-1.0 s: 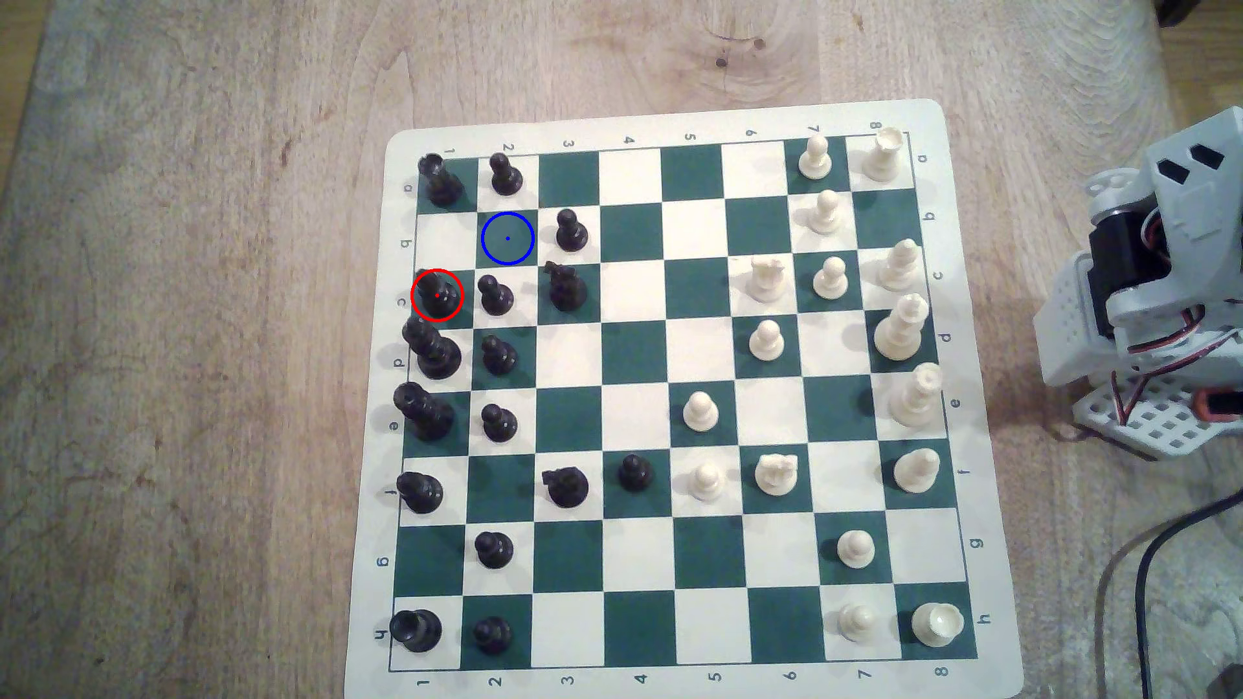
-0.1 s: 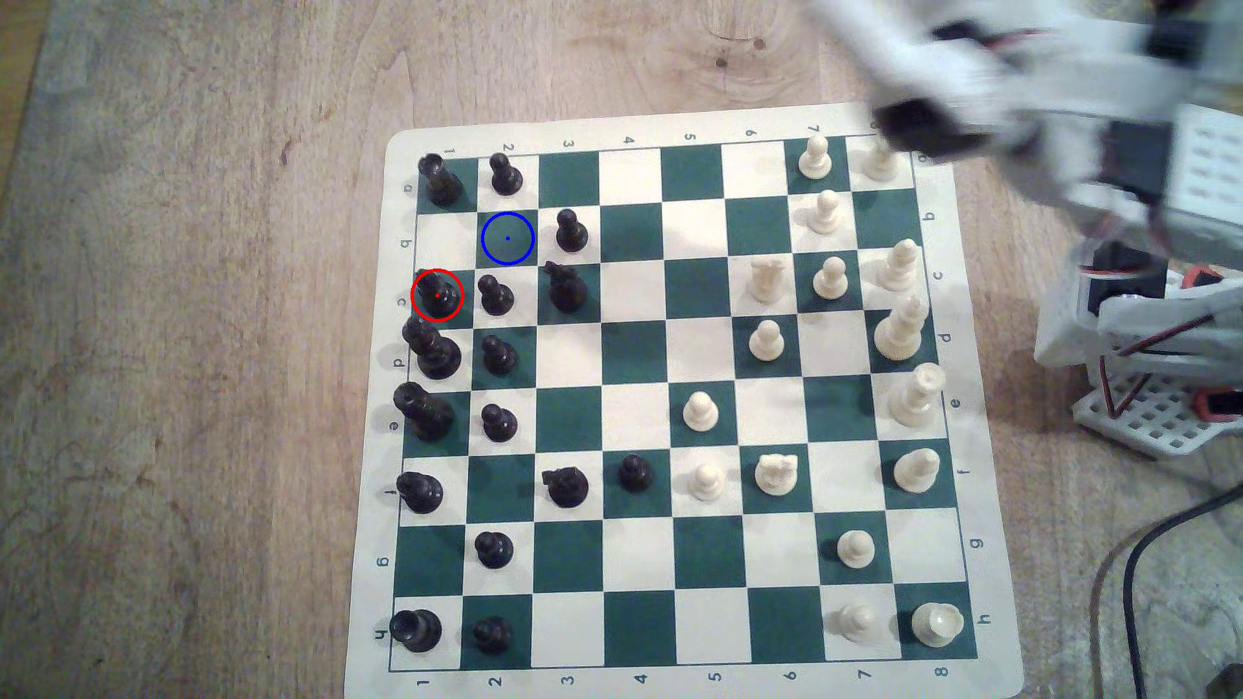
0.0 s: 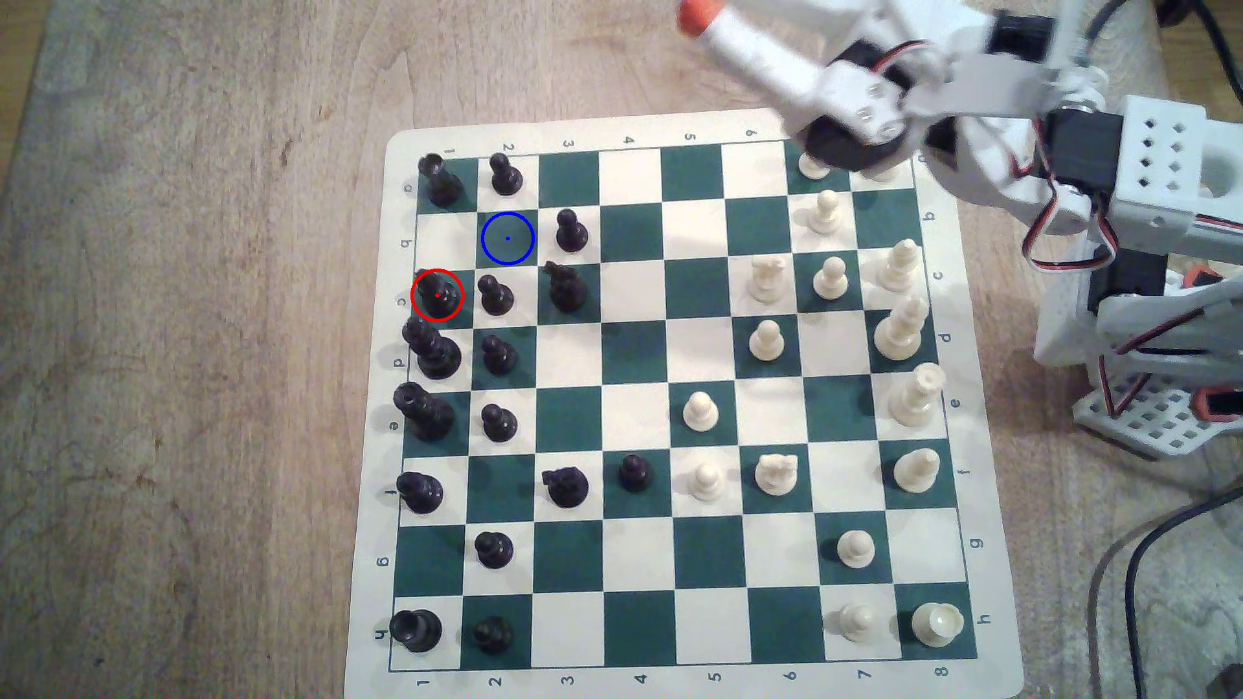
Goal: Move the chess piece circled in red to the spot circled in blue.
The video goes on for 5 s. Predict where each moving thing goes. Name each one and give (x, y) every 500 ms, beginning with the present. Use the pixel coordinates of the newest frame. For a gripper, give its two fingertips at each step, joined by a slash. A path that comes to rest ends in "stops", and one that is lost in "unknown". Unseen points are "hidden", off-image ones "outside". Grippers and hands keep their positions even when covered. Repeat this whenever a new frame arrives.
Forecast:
black chess bishop: (437, 295) (437, 295) (437, 295) (437, 295) (437, 295) (437, 295) (437, 295) (437, 295) (437, 293) (420, 272) (415, 247)
gripper: outside (544, 101)/(544, 101) (468, 197)/(468, 198) (445, 252)/(445, 260) (446, 263)/(444, 276) (447, 280)/(444, 301) (416, 270)/(413, 290) (411, 263)/(407, 284) (419, 270)/(417, 285) (403, 264)/(401, 276) (403, 235)/(401, 247)

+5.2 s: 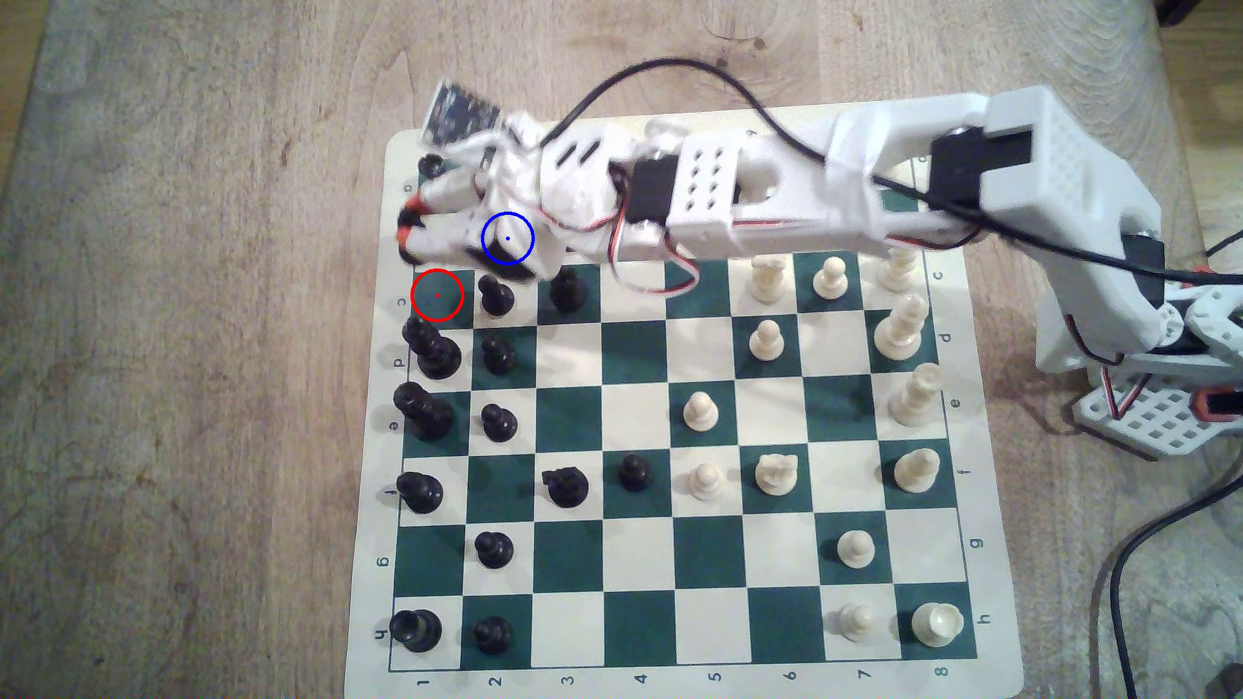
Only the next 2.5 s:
black chess bishop: (416, 235) (489, 221) (488, 223) (499, 214) (508, 231) (507, 232)
gripper: (401, 218)/(398, 230) (469, 204)/(467, 216) (467, 202)/(465, 214) (481, 194)/(479, 206) (494, 208)/(492, 219) (483, 206)/(481, 217)

